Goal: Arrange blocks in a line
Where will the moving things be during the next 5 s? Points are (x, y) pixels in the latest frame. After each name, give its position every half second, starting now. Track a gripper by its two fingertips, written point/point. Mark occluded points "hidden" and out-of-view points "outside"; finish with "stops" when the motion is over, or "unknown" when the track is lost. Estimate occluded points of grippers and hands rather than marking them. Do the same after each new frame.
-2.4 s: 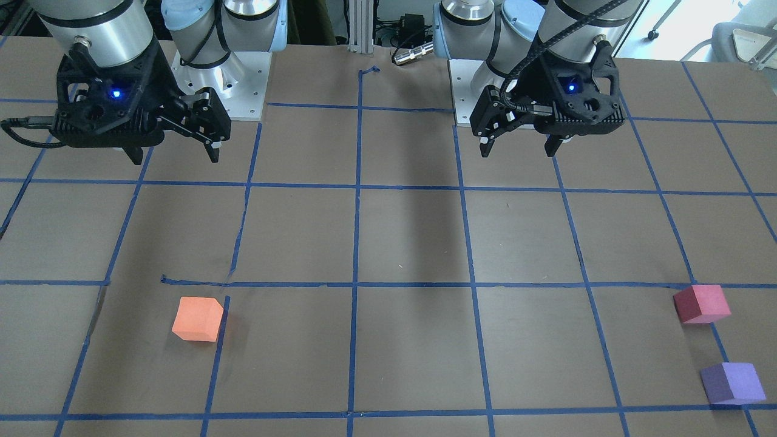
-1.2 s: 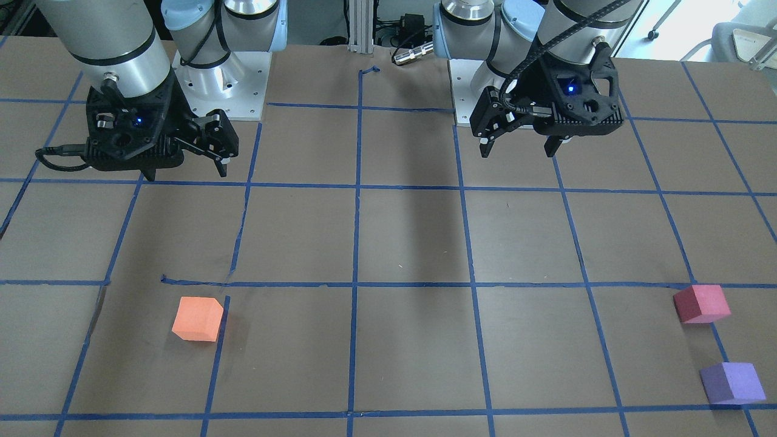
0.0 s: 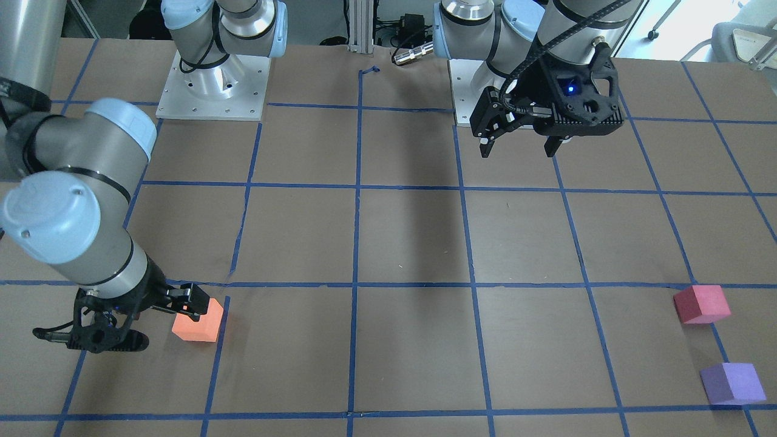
orange block: (198, 319) (211, 320) (224, 321) (255, 320) (304, 318) (352, 316) (378, 314) (376, 313) (376, 306) stops
robot's left gripper: (544, 153)/(486, 154) (544, 153)/(485, 154) (544, 153)/(486, 154) (543, 153)/(485, 154) (543, 153)/(485, 154) (543, 154)/(485, 155) (540, 157)/(483, 158) (542, 158)/(484, 159) (551, 162)/(492, 165) (546, 207)/(487, 208) (483, 283)/(428, 279)
robot's right gripper: (206, 328)/(155, 325) (219, 327)/(174, 324) (222, 327)/(193, 325) (307, 333)/(278, 332) (392, 328)/(364, 326) (396, 310)/(369, 309) (389, 306)/(362, 306) (389, 307)/(362, 308) (397, 305)/(352, 308) (344, 301)/(292, 301) (233, 217)/(170, 214)

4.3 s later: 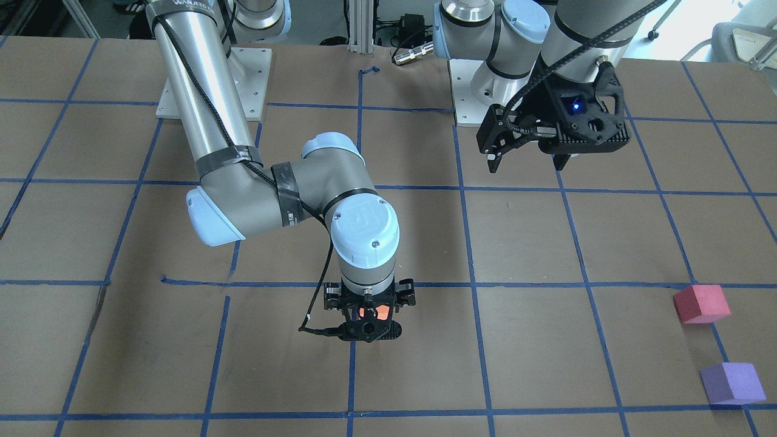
orange block: (375, 302) (375, 302) (375, 304) (376, 307) (377, 311) (388, 318) (431, 326) (474, 334) (528, 340) (623, 342) (684, 346)
robot's left gripper: (551, 180)/(492, 182) (518, 256)/(462, 254) (435, 294)/(381, 293) (405, 298)/(357, 299) (400, 305)/(354, 306) (398, 309)/(355, 309) (393, 309)/(367, 310) (438, 326)/(412, 328) (547, 345)/(519, 349) (645, 350)/(616, 353) (710, 353)/(682, 358)
robot's right gripper: (382, 306)/(333, 308) (265, 261)/(206, 259) (218, 160)/(151, 159) (218, 159)/(154, 157) (216, 163)/(150, 162) (217, 159)/(151, 158) (217, 151)/(152, 150) stops

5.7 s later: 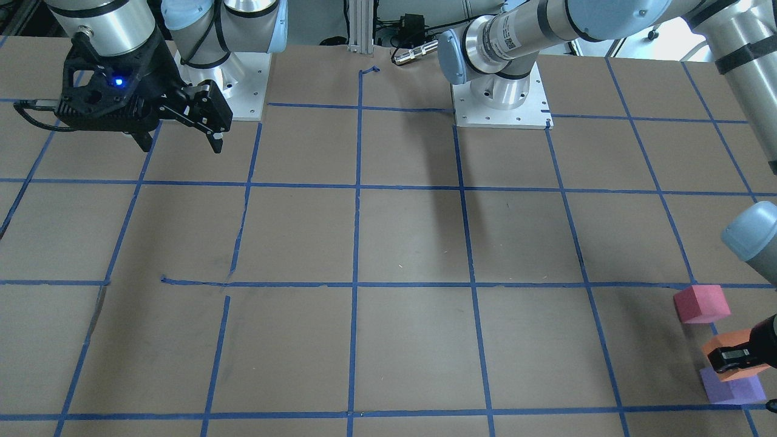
orange block: (733, 354) (743, 347) (744, 346) (741, 344) (736, 341) (732, 339) (724, 340) (716, 342) (712, 342) stops
robot's left gripper: (746, 362)/(717, 366) (756, 355)/(729, 358) (752, 354)/(726, 357) (757, 351)/(730, 353) (752, 350)/(724, 349) (741, 349)/(713, 347) (735, 350)/(708, 348) (720, 352)/(695, 350) (720, 351)/(696, 350) (719, 350)/(695, 349) (729, 349)/(686, 346)

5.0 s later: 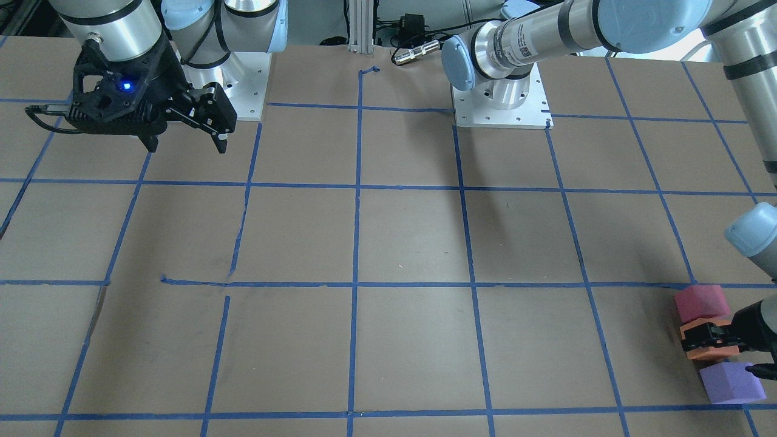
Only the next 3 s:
robot's left gripper: (728, 349)/(686, 346) outside/(733, 331) outside/(756, 257) (739, 186)/(681, 194) (625, 148)/(568, 159) (573, 130)/(517, 139) (574, 131)/(518, 141)

